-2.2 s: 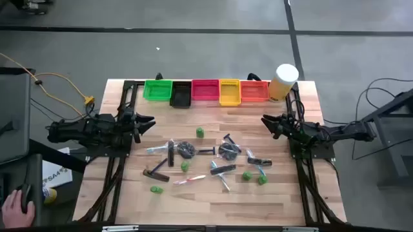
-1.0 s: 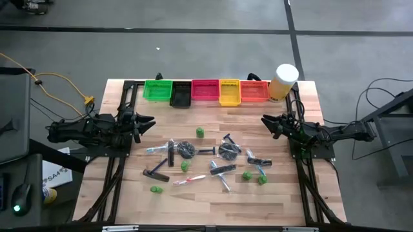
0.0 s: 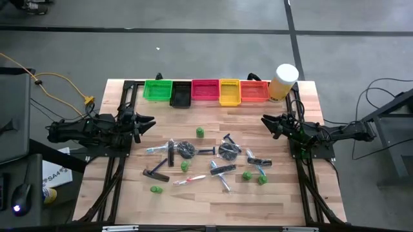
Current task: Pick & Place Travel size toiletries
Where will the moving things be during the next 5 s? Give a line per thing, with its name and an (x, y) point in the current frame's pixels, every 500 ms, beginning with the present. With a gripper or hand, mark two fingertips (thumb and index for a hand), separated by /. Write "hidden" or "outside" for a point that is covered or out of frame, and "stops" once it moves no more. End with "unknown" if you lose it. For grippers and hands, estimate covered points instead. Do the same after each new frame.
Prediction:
robot's right gripper: (261, 118)/(263, 115) (261, 117)/(263, 114) (260, 124)/(260, 121) (253, 126)/(256, 122) (246, 147)/(249, 140) (252, 164)/(254, 158) (273, 181)/(275, 177) (268, 177)/(276, 172) (263, 179)/(272, 173) (263, 176)/(272, 170) (267, 173)/(276, 167)

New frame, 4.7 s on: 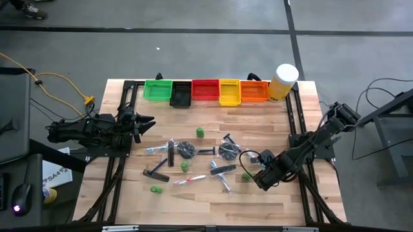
hand on the right: outside outside outside outside outside outside outside (274, 222)/(279, 210) (273, 214)/(276, 202) (270, 209)/(273, 197) (269, 209)/(272, 197)
robot's right gripper: (266, 174)/(274, 168) (267, 173)/(275, 167) (268, 172)/(275, 167) (271, 171)/(274, 169) (266, 143)/(269, 140) (254, 100)/(257, 99) (248, 86)/(250, 84) (250, 85)/(251, 82) (249, 83)/(249, 80) stops

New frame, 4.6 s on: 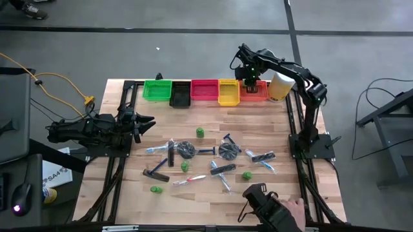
hand on the right: (269, 208)/(272, 197) (269, 209)/(272, 197) (269, 209)/(272, 198) (269, 210)/(273, 198) (267, 208)/(271, 196) (267, 206)/(271, 194) (267, 206)/(272, 191) (275, 212)/(282, 199) outside outside outside
robot's right gripper: (248, 84)/(247, 81) (247, 85)/(247, 82) (247, 85)/(247, 82) (248, 87)/(248, 83) (246, 87)/(246, 84) (246, 86)/(246, 81) (247, 85)/(247, 78) (249, 79)/(251, 72) (252, 96)/(256, 91) (250, 122)/(254, 116) (249, 141)/(253, 134)

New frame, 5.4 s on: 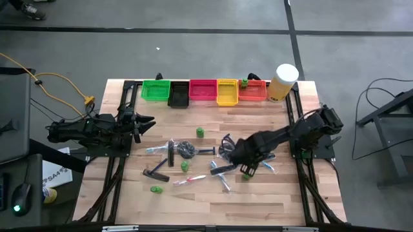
small green bottle: (247, 176) hidden hidden hidden hidden hidden (249, 147) (252, 123) (254, 90) (255, 86) (255, 84)
robot's right gripper: (253, 159)/(257, 152) (252, 170)/(257, 160) (247, 175)/(254, 163) (247, 177)/(254, 165) (248, 175)/(251, 170) (251, 174)/(253, 170) (252, 157)/(254, 153) (255, 121)/(257, 117) (257, 90)/(258, 87) (258, 85)/(259, 82) (259, 85)/(259, 82)

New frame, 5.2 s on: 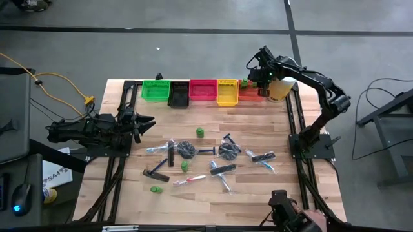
hand on the right: (288, 216)/(293, 204) (281, 211)/(286, 199) (281, 211)/(285, 199) (279, 211)/(283, 199) (277, 210)/(281, 198) (276, 210)/(280, 197) (276, 210)/(280, 197) (276, 217)/(280, 203) (272, 230)/(278, 218) outside outside
robot's right gripper: (258, 85)/(258, 82) (255, 86)/(255, 83) (254, 86)/(254, 83) (252, 86)/(252, 82) (252, 85)/(252, 80) (250, 83)/(251, 76) (250, 84)/(251, 76) (248, 81)/(250, 74) (244, 92)/(245, 85) (225, 121)/(225, 114) (210, 130)/(210, 122)

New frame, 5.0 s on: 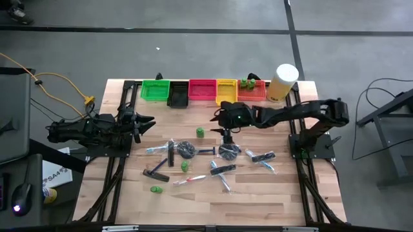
robot's left gripper: (154, 118)/(156, 122) (154, 118)/(156, 122) (154, 118)/(156, 122) (154, 118)/(156, 122) (154, 117)/(156, 122) (162, 111)/(165, 116) (167, 125)/(168, 131) (166, 132)/(168, 138) (180, 122)/(184, 132) (195, 125)/(195, 135) (201, 129)/(201, 138)
robot's right gripper: (210, 130)/(210, 122) (213, 135)/(213, 127) (217, 137)/(217, 129) (218, 134)/(219, 126) (219, 134)/(220, 127) (226, 130)/(227, 122) (236, 128)/(237, 120) stops

